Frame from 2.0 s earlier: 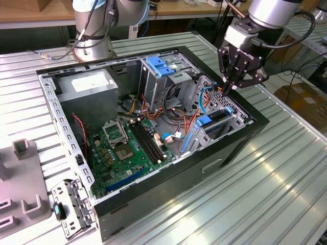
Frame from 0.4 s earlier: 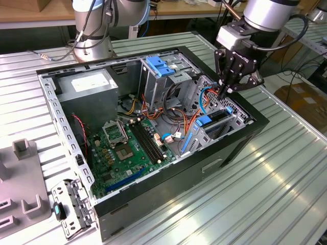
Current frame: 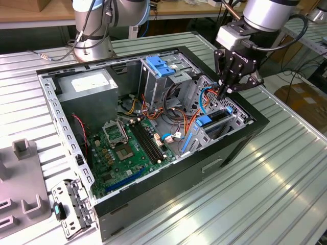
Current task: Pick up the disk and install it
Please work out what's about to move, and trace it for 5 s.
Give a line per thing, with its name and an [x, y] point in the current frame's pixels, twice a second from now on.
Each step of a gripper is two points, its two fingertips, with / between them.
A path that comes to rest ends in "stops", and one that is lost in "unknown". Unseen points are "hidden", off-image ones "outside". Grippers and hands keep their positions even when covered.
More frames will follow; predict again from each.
multicolored SATA power cable: [213, 91] [214, 93] [214, 94] [215, 94] [215, 94] [214, 95] [213, 97] [212, 99] stops
gripper: [222, 94]/[223, 96] [223, 96]/[225, 98] [224, 98]/[226, 100] [225, 98]/[227, 100] [225, 98]/[227, 100] [225, 99]/[226, 100] [223, 100]/[225, 102] [222, 103]/[223, 105] stops

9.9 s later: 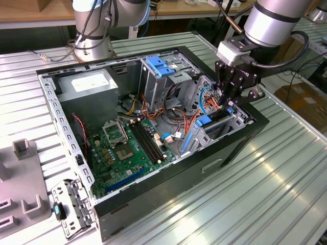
gripper: [222, 104]/[225, 108] [223, 105]/[224, 106] [223, 106]/[224, 106] [223, 106]/[224, 106] [223, 106]/[224, 106] [221, 107]/[221, 107] [218, 107]/[218, 107] [222, 100]/[222, 100] [224, 95]/[224, 95] [222, 90]/[223, 91] [219, 87]/[219, 87]

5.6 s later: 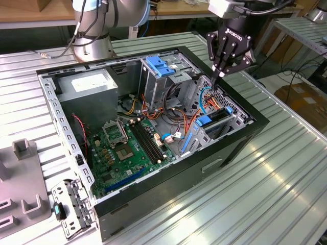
gripper: [215, 82]/[215, 82] [214, 81]/[214, 81] [214, 81]/[217, 83] [211, 83]/[215, 86] [212, 85]/[216, 88] [215, 89]/[215, 90] [216, 92]/[219, 94] [217, 94]/[219, 95] [218, 97]/[219, 98] [218, 101]/[220, 102] [216, 103]/[218, 104]

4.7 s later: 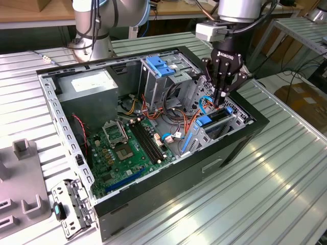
gripper: [217, 102]/[219, 103] [215, 103]/[217, 104] [217, 107]/[219, 108] stops

